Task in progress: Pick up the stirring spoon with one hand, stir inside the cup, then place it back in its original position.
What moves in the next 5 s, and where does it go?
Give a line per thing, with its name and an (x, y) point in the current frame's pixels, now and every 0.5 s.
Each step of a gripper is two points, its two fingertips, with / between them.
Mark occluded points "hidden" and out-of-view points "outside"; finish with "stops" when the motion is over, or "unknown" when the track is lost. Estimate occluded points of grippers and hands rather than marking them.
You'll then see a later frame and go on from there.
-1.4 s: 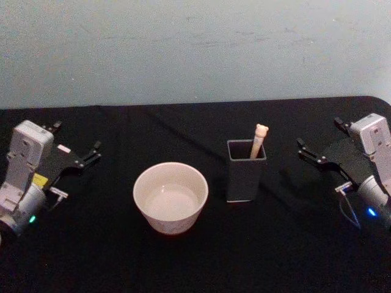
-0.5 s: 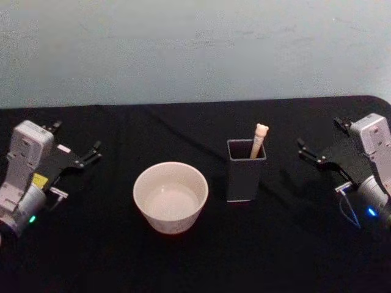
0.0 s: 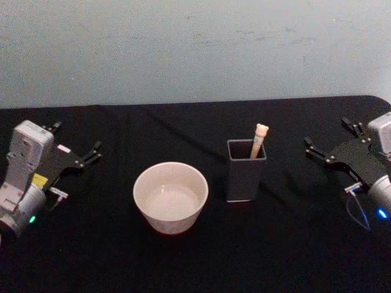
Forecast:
metal spoon with beige handle: (252, 162) (252, 162) (252, 162) (252, 162) (252, 162) (252, 162) (252, 162) (252, 162) (252, 162) (252, 162) (252, 154)
robot's right gripper: (309, 141)/(344, 122) (300, 163)/(333, 141) (268, 161)/(297, 140) (252, 147)/(280, 128) (245, 141)/(273, 124) (243, 137)/(271, 121) (243, 137)/(271, 121) (244, 137)/(269, 121) (251, 132)/(263, 125) (254, 131)/(261, 127) (254, 127)/(260, 123)

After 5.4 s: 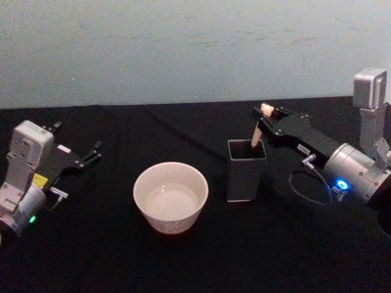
metal spoon with beige handle: (252, 145) (234, 134) (215, 123) (197, 142) (179, 174) (164, 178) (179, 170) (188, 165) (173, 176) (164, 180) (180, 168)
robot's right gripper: (257, 111)/(264, 107) (264, 74)/(271, 71) (231, 65)/(238, 61) (194, 113)/(200, 107) (174, 142)/(179, 135) (156, 148)/(161, 141) (167, 123)/(172, 117) (188, 139)/(194, 133) (168, 161)/(173, 155) (155, 150)/(161, 144) (178, 135)/(184, 130)

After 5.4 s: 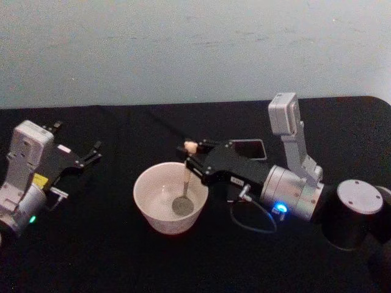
metal spoon with beige handle: (186, 181) (180, 174) (173, 167) (176, 178) (176, 184) (170, 169) (177, 160) (187, 153) (210, 122) (242, 95) (254, 112)
robot's right gripper: (181, 149)/(187, 144) (159, 162)/(164, 156) (171, 137)/(177, 132) (188, 140)/(194, 135) (166, 158)/(172, 153) (160, 140)/(165, 135) (180, 139)/(185, 134) (186, 123)/(192, 118) (206, 85)/(212, 81) (252, 58)/(259, 56) (264, 76)/(271, 73)

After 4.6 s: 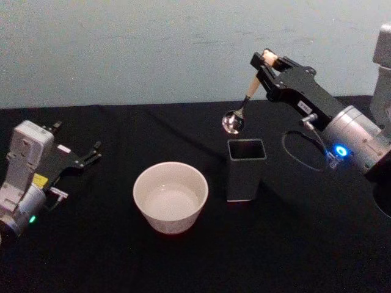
metal spoon with beige handle: (249, 95) (255, 117) (252, 145) (250, 159) (250, 158) (252, 162) stops
robot's right gripper: (258, 59)/(266, 56) (262, 82)/(270, 79) (257, 110)/(264, 108) (253, 127)/(259, 124) (253, 126)/(259, 123) (247, 127)/(263, 120) (242, 125)/(271, 113) (286, 88)/(326, 79) (296, 135)/(334, 127) stops

